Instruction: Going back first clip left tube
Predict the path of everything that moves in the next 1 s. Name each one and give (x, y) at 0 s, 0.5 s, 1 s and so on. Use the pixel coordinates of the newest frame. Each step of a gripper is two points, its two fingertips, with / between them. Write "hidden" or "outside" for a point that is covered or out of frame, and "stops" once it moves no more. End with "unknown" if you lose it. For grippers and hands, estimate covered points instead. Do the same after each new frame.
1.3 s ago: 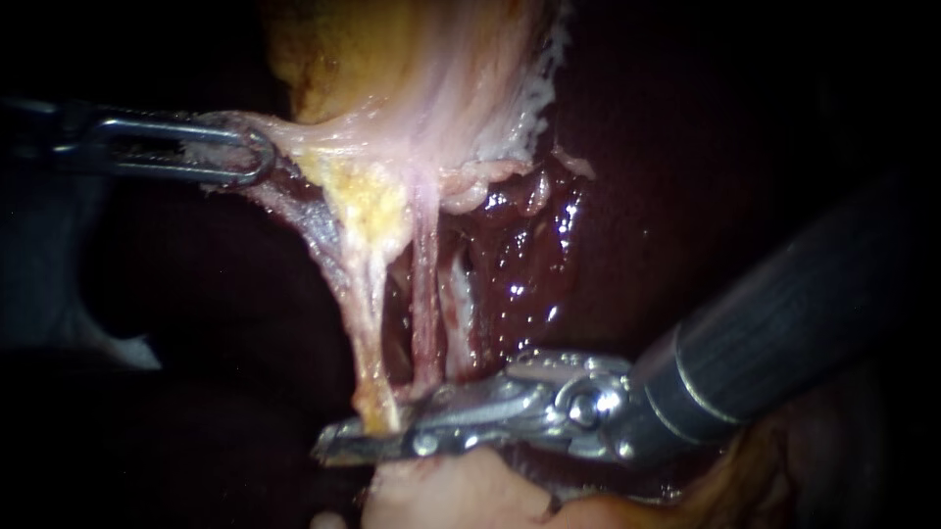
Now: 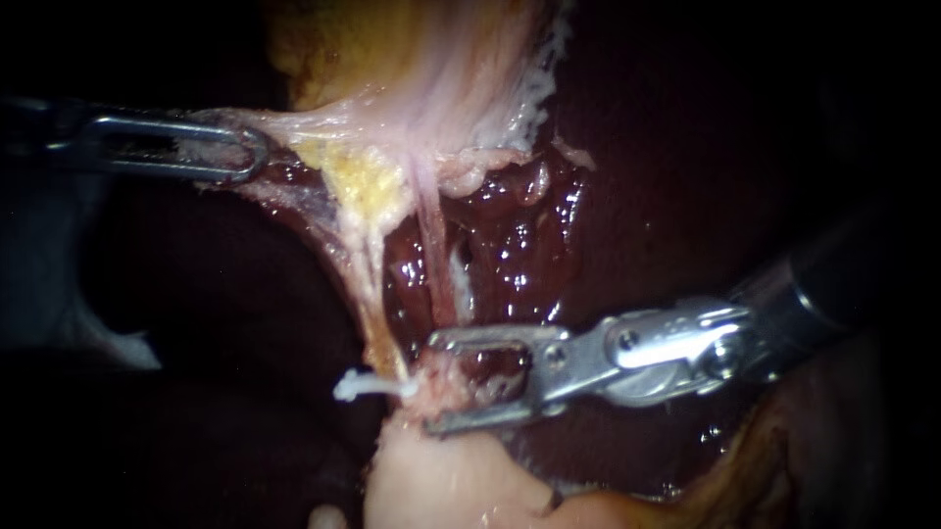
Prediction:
gallbladder with tubes: (403, 118) (401, 118) (423, 123)
left gripper: (268, 153)/(262, 162) (266, 153)/(260, 162) (306, 173)/(298, 182)
right gripper: (432, 339)/(428, 428) (550, 278)/(547, 376) (565, 266)/(563, 363)

